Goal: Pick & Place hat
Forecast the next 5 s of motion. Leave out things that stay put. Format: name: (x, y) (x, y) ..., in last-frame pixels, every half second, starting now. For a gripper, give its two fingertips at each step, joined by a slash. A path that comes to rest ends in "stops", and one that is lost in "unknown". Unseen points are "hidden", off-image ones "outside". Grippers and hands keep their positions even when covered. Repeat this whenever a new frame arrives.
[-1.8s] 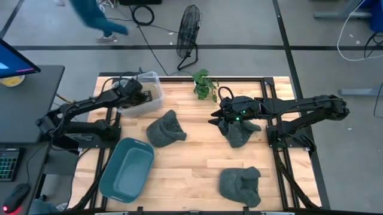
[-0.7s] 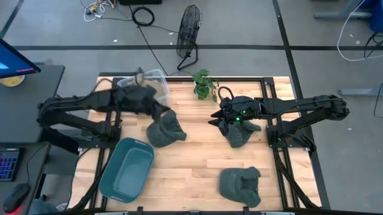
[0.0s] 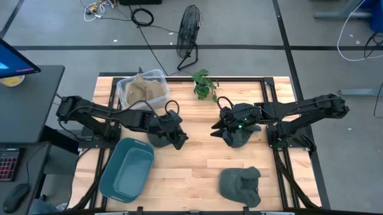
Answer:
dark green cap: (165, 130) (165, 130) (165, 130) (165, 130) (165, 130) (167, 131) (164, 130) (155, 137) (145, 151) (136, 164) (131, 167)
robot's left gripper: (186, 136)/(188, 139) (185, 132)/(189, 137) (176, 129)/(179, 135) (176, 129)/(179, 135) (173, 131)/(174, 138) (172, 137)/(173, 139) (184, 127)/(184, 128) (150, 147)/(151, 147) (151, 167)/(152, 168) (143, 174)/(144, 175) (138, 165)/(139, 166)
robot's right gripper: (211, 135)/(212, 129) (215, 144)/(216, 137) (214, 143)/(215, 136) (221, 139)/(223, 132) (222, 134)/(226, 129) (214, 133)/(217, 127) stops

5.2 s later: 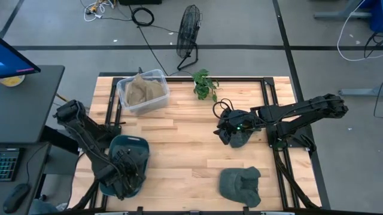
dark green cap: (131, 166) (138, 169) (144, 170) stops
dark green cap: (238, 130) (238, 130) (238, 130) (238, 130) (239, 130) (237, 129) (228, 128) (218, 130) (208, 133) (193, 133) (178, 134)
teal plastic bin: (124, 166) (131, 167) (138, 168) (140, 169) stops
robot's left gripper: (139, 165)/(140, 166) (146, 169)/(150, 172) (153, 169)/(157, 175) (159, 163)/(163, 170) (168, 149)/(172, 157) (170, 144)/(173, 152) (170, 144)/(174, 151) (178, 132)/(184, 134) (188, 127)/(193, 128) (189, 127)/(192, 128) (185, 131)/(185, 131)
robot's right gripper: (214, 132)/(217, 127) (214, 132)/(217, 127) (217, 131)/(221, 126) (234, 125)/(236, 118) (236, 127)/(237, 120) (236, 125)/(236, 124) (231, 122)/(231, 122) (209, 125)/(209, 125) (208, 128)/(208, 128) (201, 127)/(201, 127) (204, 131)/(203, 124)

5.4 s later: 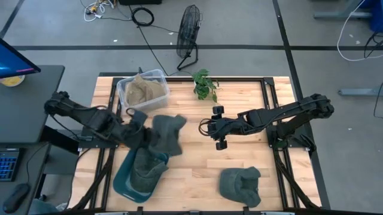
dark green cap: (147, 170) (147, 170) (147, 170) (152, 165) (158, 159) stops
dark green cap: (166, 135) (151, 152) (139, 164) (147, 157) (154, 151) stops
teal plastic bin: (141, 170) (141, 170) (141, 170) (146, 165) (153, 158) stops
robot's left gripper: (160, 135)/(160, 135) (144, 160)/(144, 160) (125, 161)/(125, 161) (144, 151)/(145, 151) (152, 147)/(153, 147) (151, 148)/(156, 149) (146, 158)/(151, 159) (147, 126)/(147, 126) (148, 132)/(148, 132) (150, 149)/(150, 149) (143, 136)/(143, 136)
robot's right gripper: (206, 132)/(205, 123) (206, 128)/(205, 120) (204, 129)/(204, 121) (202, 129)/(202, 120) (201, 129)/(201, 120) (198, 132)/(198, 123) stops

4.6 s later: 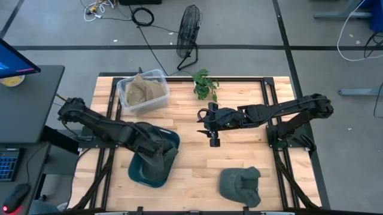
dark green cap: (241, 186) (241, 186) (241, 186) (241, 186) (241, 186) (241, 186) (241, 186) (240, 187) (240, 185) (242, 178) (231, 166)
robot's left gripper: (148, 147)/(148, 147) (141, 135)/(141, 135) (149, 143)/(149, 143) (149, 147)/(149, 147) (160, 136)/(160, 136) (168, 122)/(170, 123) (177, 118)/(182, 121) (177, 124)/(181, 127) (177, 125)/(181, 128) (177, 125)/(181, 128) (178, 132)/(182, 136)
robot's right gripper: (197, 131)/(197, 123) (197, 132)/(197, 123) (197, 132)/(197, 123) (197, 132)/(197, 123) (207, 141)/(206, 133) (237, 167)/(239, 160) (240, 178)/(245, 174) (232, 191)/(239, 189) (233, 189)/(239, 187) (236, 181)/(242, 178) (234, 181)/(234, 180)

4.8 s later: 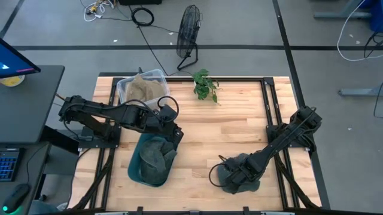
dark green cap: (238, 174) (219, 153) (207, 148) (198, 145) (192, 146) (181, 145) (163, 147) (167, 152) (166, 151) (165, 155) (161, 155)
robot's left gripper: (177, 125)/(181, 129) (182, 145)/(186, 148) (185, 145)/(188, 148) (179, 141)/(182, 145) (186, 145)/(188, 149) (183, 153)/(183, 153) (159, 150)/(159, 150) (165, 158)/(165, 159) (165, 155)/(166, 156) (169, 161)/(169, 161) (162, 160)/(163, 161)
robot's right gripper: (236, 180)/(236, 180) (223, 162)/(223, 161) (202, 150)/(202, 150) (205, 153)/(205, 153) (198, 152)/(198, 152) (199, 153)/(198, 148) (203, 153)/(202, 146) (202, 153)/(201, 146) (196, 153)/(195, 146) (183, 145)/(183, 139) (177, 153)/(177, 153)

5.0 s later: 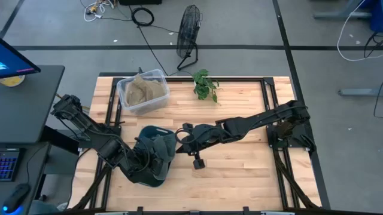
dark green cap: (161, 155) (162, 156) (189, 159) (189, 158) (190, 158) (190, 159) (192, 144) (194, 141) (194, 146) (192, 147) (186, 147)
robot's left gripper: (162, 160)/(163, 161) (158, 163)/(162, 165) (158, 166)/(161, 167) (160, 159)/(162, 159) (161, 159)/(163, 160) (161, 159)/(162, 160) (161, 159)/(163, 160) (174, 142)/(176, 145) (188, 133)/(191, 142) (191, 136)/(193, 142) (192, 142)/(192, 143)
robot's right gripper: (177, 153)/(177, 153) (166, 157)/(166, 157) (166, 156)/(166, 156) (190, 144)/(190, 142) (187, 145)/(186, 136) (189, 148)/(189, 144) (194, 137)/(194, 137) (198, 132)/(198, 132) (193, 138)/(193, 138) (190, 139)/(190, 139) (197, 134)/(196, 127)

